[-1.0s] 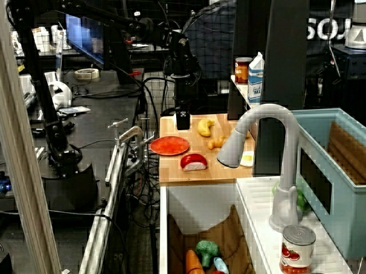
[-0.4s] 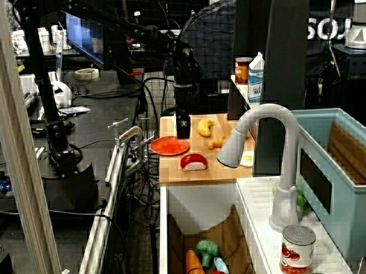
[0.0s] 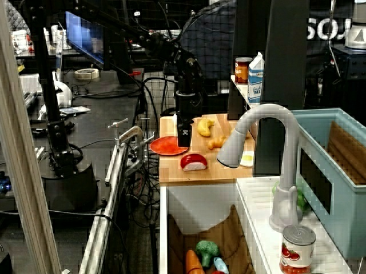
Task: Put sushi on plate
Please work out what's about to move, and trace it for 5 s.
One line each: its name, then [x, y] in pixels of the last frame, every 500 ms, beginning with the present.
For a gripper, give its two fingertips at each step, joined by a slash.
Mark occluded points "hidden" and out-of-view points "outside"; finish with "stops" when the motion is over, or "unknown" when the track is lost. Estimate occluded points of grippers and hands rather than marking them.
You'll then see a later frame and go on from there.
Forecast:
red and white sushi: [194, 162] [194, 162] [194, 162] [193, 161] [193, 161] [194, 160] [194, 157] [191, 150] [182, 132] [175, 140] [172, 145]
black robot gripper: [184, 146]/[182, 134] [188, 151]/[186, 140] [189, 157]/[185, 146] [186, 165]/[181, 154] [188, 164]/[183, 154] [189, 164]/[184, 154] [189, 161]/[185, 153] [187, 152]/[183, 145] [178, 135]/[176, 127] [170, 140]/[168, 133] [170, 140]/[167, 132]

